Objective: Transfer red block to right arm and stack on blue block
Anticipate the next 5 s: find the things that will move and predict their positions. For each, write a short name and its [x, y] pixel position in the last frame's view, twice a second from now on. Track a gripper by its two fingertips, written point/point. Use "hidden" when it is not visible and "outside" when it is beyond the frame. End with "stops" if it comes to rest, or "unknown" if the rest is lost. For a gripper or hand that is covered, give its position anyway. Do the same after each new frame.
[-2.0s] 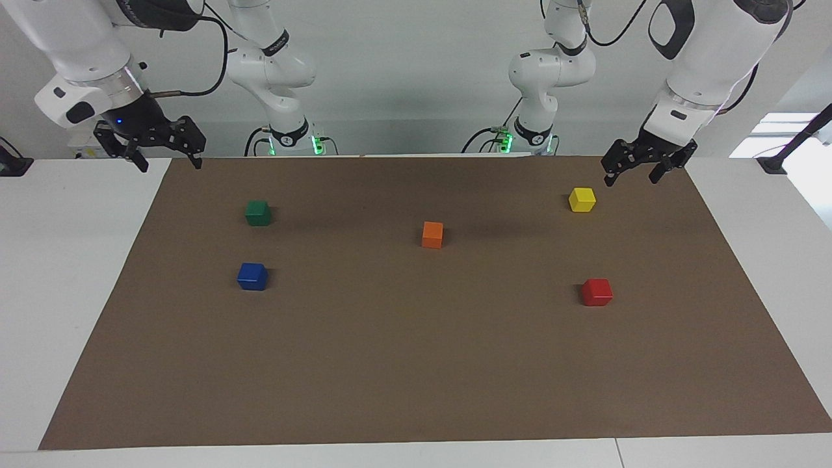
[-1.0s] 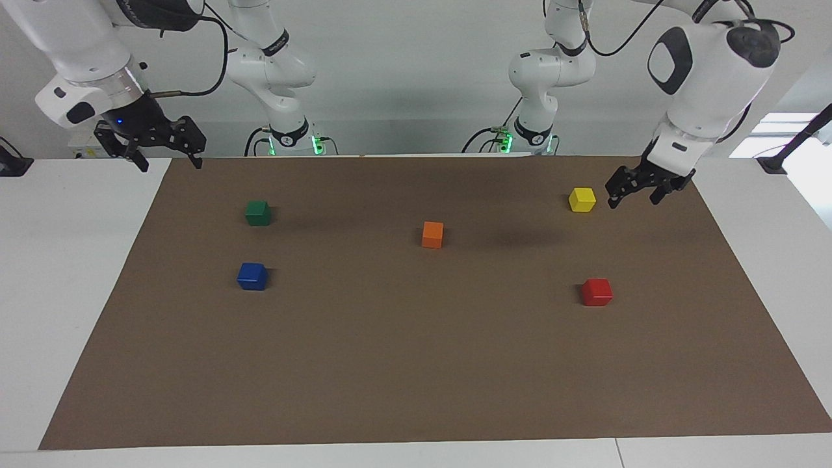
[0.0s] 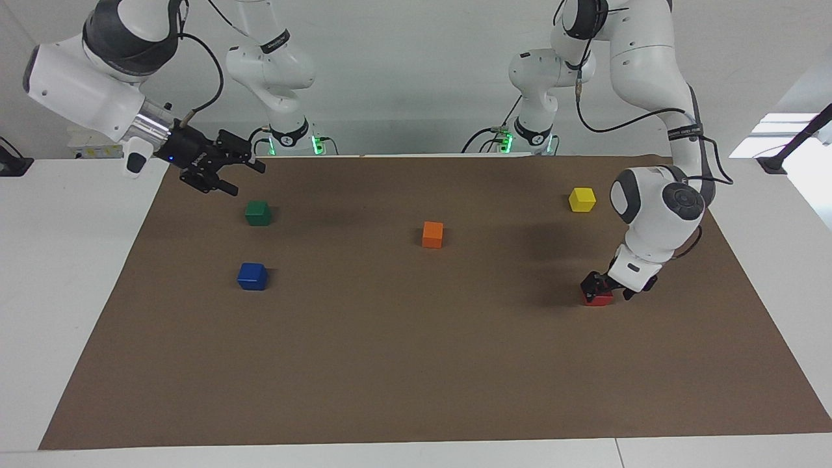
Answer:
red block: [597, 292] [591, 290] [565, 236] [538, 178] [486, 135] [450, 123] [432, 118] [447, 131] [449, 133] [447, 134] [448, 141]
robot's left gripper: [589, 300]/[624, 297] [579, 297]/[599, 295] [569, 257]/[584, 248] [531, 186]/[538, 170] [491, 157]/[488, 136] [452, 136]/[446, 117] [439, 136]/[432, 117] [457, 147]/[448, 128] [457, 146]/[448, 128] [453, 150]/[444, 132] [454, 155]/[445, 138]
robot's right gripper: [237, 191]/[263, 170] [275, 195]/[280, 164] [331, 167]/[315, 133] [356, 151]/[322, 125] [385, 143]/[346, 127] [403, 150]/[365, 137] [425, 156]/[393, 141] [438, 148]/[406, 133] [438, 153]/[408, 137] [444, 167]/[417, 149] [448, 169]/[424, 150]

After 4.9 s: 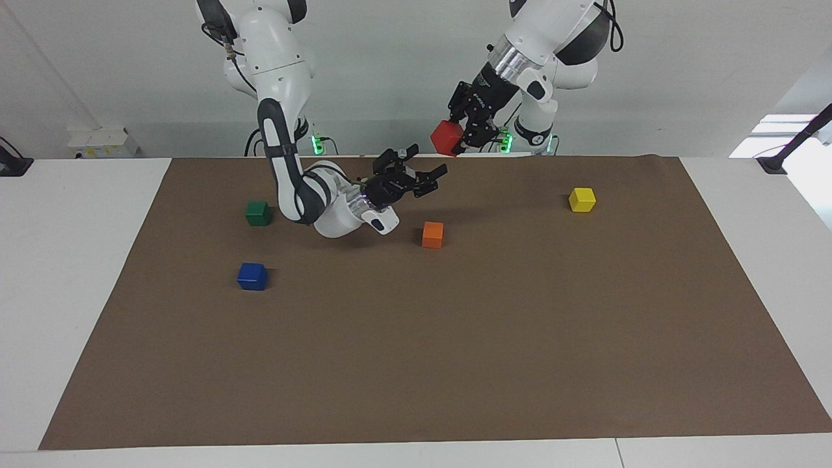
red block: [447, 138] [449, 149] [450, 156] [459, 160] [470, 159] [465, 156] [462, 157] [463, 157] [463, 157] [463, 152] [460, 144]
robot's left gripper: [454, 154]/[445, 137] [457, 164]/[446, 147] [452, 170]/[444, 152] [471, 176]/[462, 158] [474, 171]/[465, 153] [473, 172]/[463, 154] [466, 171]/[456, 154] [466, 172]/[456, 154] [467, 172]/[457, 154] [465, 169]/[455, 150] [471, 171]/[455, 141]
robot's right gripper: [448, 169]/[423, 150] [450, 172]/[429, 154] [451, 174]/[433, 158] [451, 173]/[434, 157] [453, 180]/[438, 163] [455, 179]/[442, 162] [462, 172]/[450, 155] [467, 166]/[457, 151] [468, 162]/[460, 151] [467, 158]/[459, 147] [469, 142]/[462, 133]

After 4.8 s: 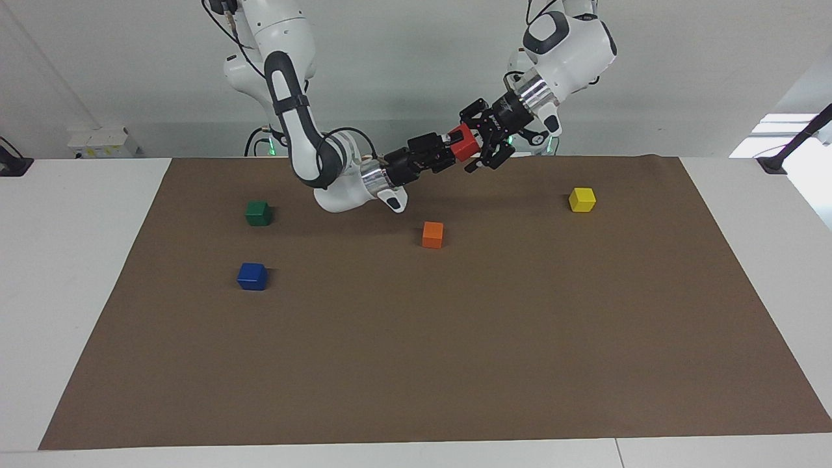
red block: [463, 142] [453, 149] [427, 162] [330, 193] [265, 212] [240, 229] [227, 249] [240, 271] [246, 276] stops
robot's left gripper: [466, 170]/[450, 139] [517, 172]/[501, 142] [549, 183]/[549, 160] [600, 197]/[622, 178] [625, 208]/[662, 193] [619, 191]/[660, 180] [608, 183]/[649, 174] [605, 176]/[643, 168] [613, 179]/[651, 171] stops
robot's right gripper: [470, 144]/[462, 134] [462, 149]/[454, 140] [418, 178]/[413, 167] [329, 195]/[332, 181] [255, 218]/[272, 207] [217, 236]/[242, 231] [217, 258]/[241, 256] [232, 275]/[255, 274] [238, 278]/[260, 277] stops

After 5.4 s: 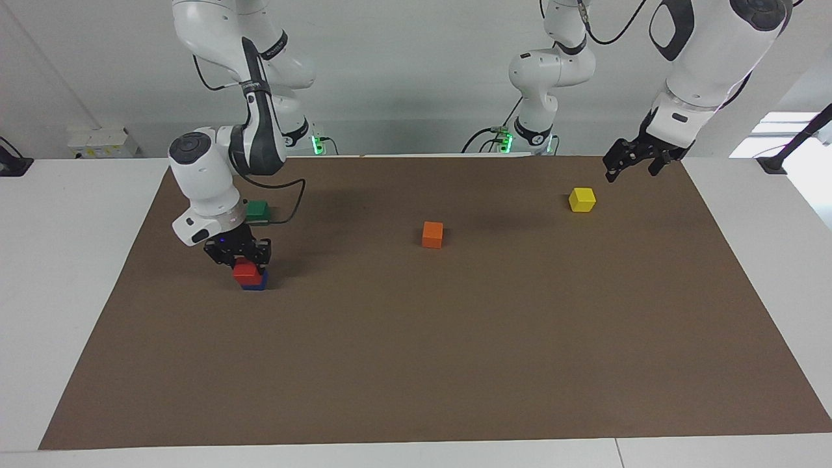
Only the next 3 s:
robot's right gripper: [239, 272]/[260, 272] [236, 271]/[262, 272] [230, 269]/[267, 269] [216, 258]/[255, 259] [175, 214]/[222, 212] [157, 160]/[206, 159] [151, 142]/[198, 141]

